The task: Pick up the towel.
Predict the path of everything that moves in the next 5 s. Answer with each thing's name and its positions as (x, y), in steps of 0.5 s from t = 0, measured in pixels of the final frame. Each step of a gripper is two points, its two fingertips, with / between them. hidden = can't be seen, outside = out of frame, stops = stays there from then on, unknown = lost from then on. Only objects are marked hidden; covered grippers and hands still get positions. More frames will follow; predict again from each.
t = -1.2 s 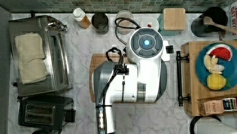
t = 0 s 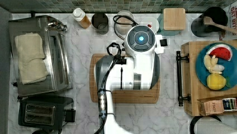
cream folded towel: (31, 58) (31, 58) (31, 58) (31, 58) (31, 58) (31, 58) (31, 58) (31, 58) (31, 58) (34, 57) (51, 50)
gripper: (136, 54)/(133, 52) (123, 39)/(120, 38) (103, 39)/(97, 37) (77, 41)/(58, 41) (60, 46)/(40, 48) (60, 47)/(41, 50) (53, 53)/(35, 57) (44, 54)/(25, 60) (43, 53)/(25, 58) (42, 52)/(28, 56) (36, 52)/(31, 54)

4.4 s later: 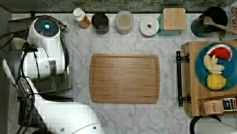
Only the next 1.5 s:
cream folded towel: (31, 58) (48, 52) (65, 45) (82, 38)
gripper: (43, 52)/(27, 57) (36, 52)/(30, 54) (43, 53)/(39, 54) (81, 42)/(76, 42)

